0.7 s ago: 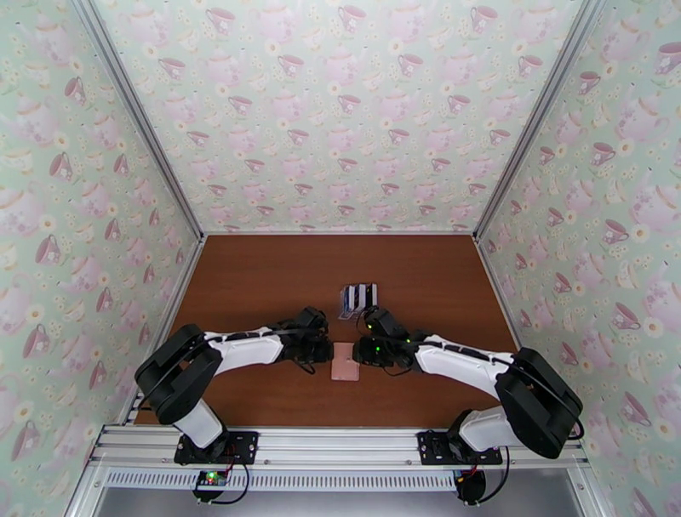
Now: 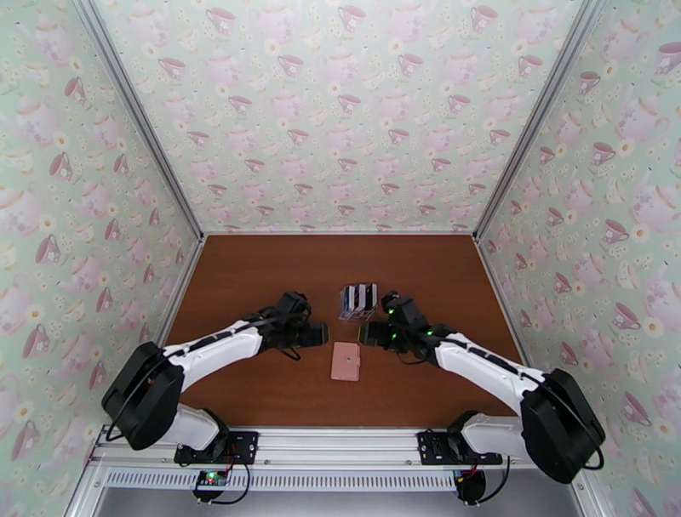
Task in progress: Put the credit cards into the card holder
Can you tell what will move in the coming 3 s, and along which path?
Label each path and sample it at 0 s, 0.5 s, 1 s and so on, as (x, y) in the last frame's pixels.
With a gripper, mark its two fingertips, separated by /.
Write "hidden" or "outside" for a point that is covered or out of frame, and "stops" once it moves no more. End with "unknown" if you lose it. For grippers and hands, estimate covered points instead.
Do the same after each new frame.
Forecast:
left gripper: (327, 338)/(327, 329) (304, 313)/(300, 300) (280, 295)/(268, 283) (261, 300)/(223, 302) (258, 299)/(214, 303) stops
right gripper: (359, 338)/(360, 330) (387, 301)/(392, 289) (406, 293)/(415, 280) (412, 293)/(446, 290) (413, 293)/(454, 293) stops

